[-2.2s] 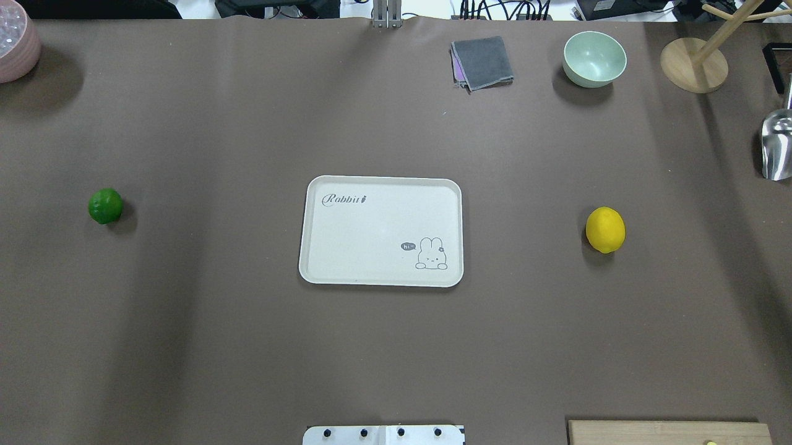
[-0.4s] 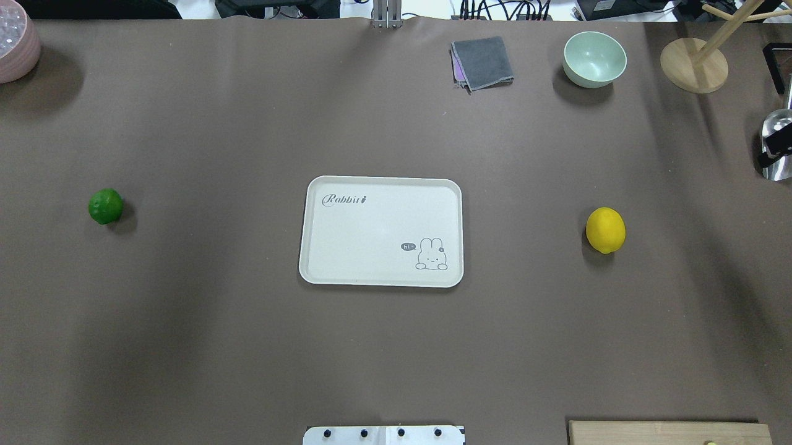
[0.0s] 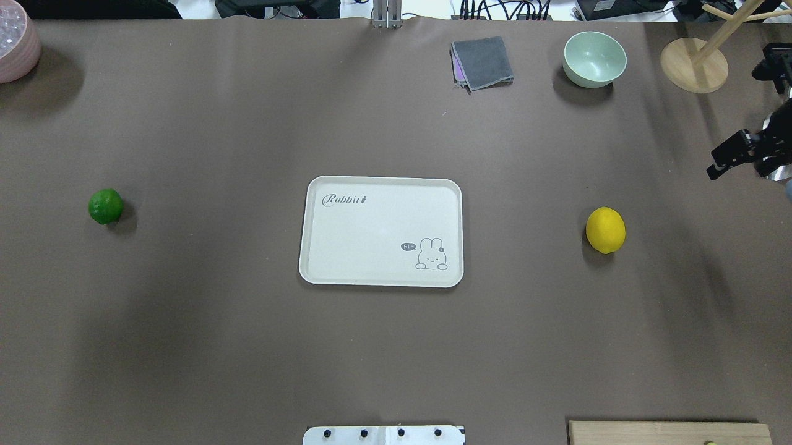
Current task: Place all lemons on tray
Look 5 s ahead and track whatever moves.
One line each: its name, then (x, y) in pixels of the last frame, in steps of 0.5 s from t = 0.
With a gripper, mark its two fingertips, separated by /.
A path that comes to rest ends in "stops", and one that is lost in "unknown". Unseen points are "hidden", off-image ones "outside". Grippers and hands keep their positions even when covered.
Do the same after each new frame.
green lime: (106, 206) (106, 206) (106, 206) (106, 206) (105, 204) (103, 200) (101, 196) (135, 195) (184, 195) (232, 194) (270, 202)
yellow lemon: (605, 230) (605, 230) (605, 230) (605, 230) (605, 230) (606, 231) (606, 231) (583, 213) (550, 188) (517, 164) (484, 172)
robot's left gripper: outside outside/(39, 198) (31, 209)/(82, 201) (61, 224)/(107, 216) (81, 226)/(116, 221) (91, 225)/(112, 222) (85, 220)/(108, 216) (91, 204)/(116, 199) (153, 184)/(179, 178) (225, 207)/(249, 200) (269, 223)/(290, 213)
robot's right gripper: (711, 175)/(757, 172) (644, 187)/(688, 182) (615, 201)/(657, 195) (601, 211)/(643, 204) (591, 223)/(632, 215) (587, 234)/(627, 226) (587, 238)/(624, 230) (581, 231)/(609, 226) (553, 192)/(581, 185) (503, 165)/(528, 153) (468, 173)/(496, 165)

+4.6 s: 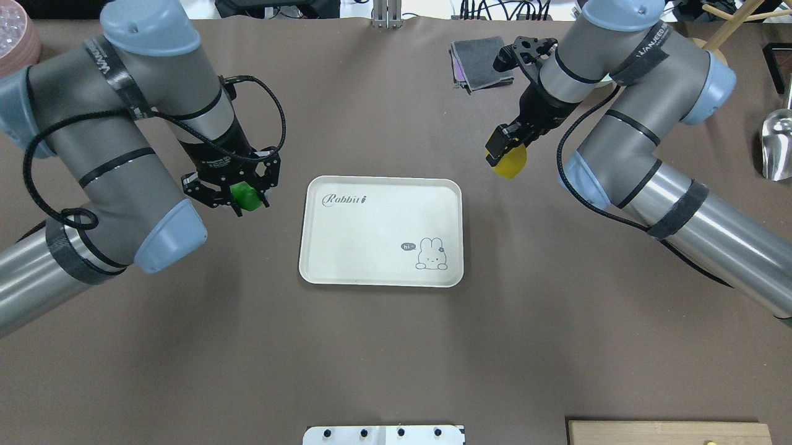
green lime: (245, 194) (279, 205) (308, 217) (323, 227) (325, 224) (328, 222) (332, 220) (338, 220) stops
yellow lemon: (509, 157) (475, 178) (450, 199) (445, 213) stops
robot's left gripper: (240, 214)/(263, 205) (276, 225)/(297, 215) (304, 239)/(325, 228) (317, 247)/(336, 235) (317, 248)/(337, 235) (320, 251)/(340, 237) (310, 257)/(347, 232) (257, 245)/(304, 222) (152, 199)/(205, 189) (37, 169)/(92, 168) outside/(2, 190)
robot's right gripper: (491, 163)/(516, 151) (457, 180)/(487, 174) (429, 203)/(460, 201) (428, 216)/(458, 212) (429, 218)/(459, 214) (426, 216)/(459, 212) (429, 200)/(467, 197) (470, 146)/(512, 149) (551, 120)/(589, 122) (631, 166)/(666, 162) (719, 181)/(761, 179)

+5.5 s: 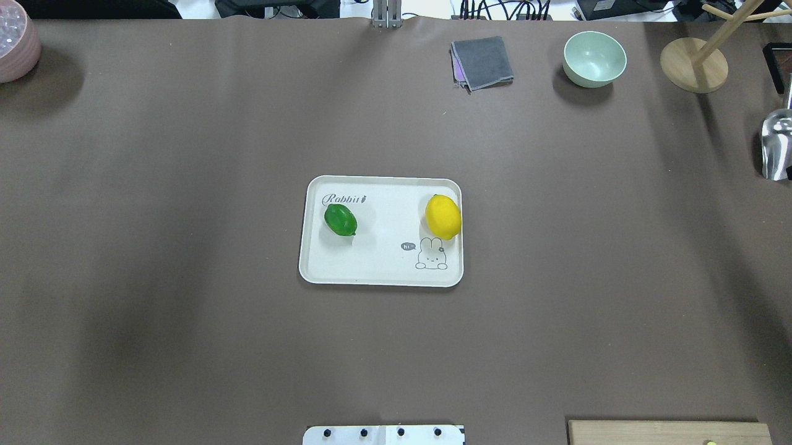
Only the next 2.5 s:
robot's right gripper: (791, 176)/outside outside outside outside stops

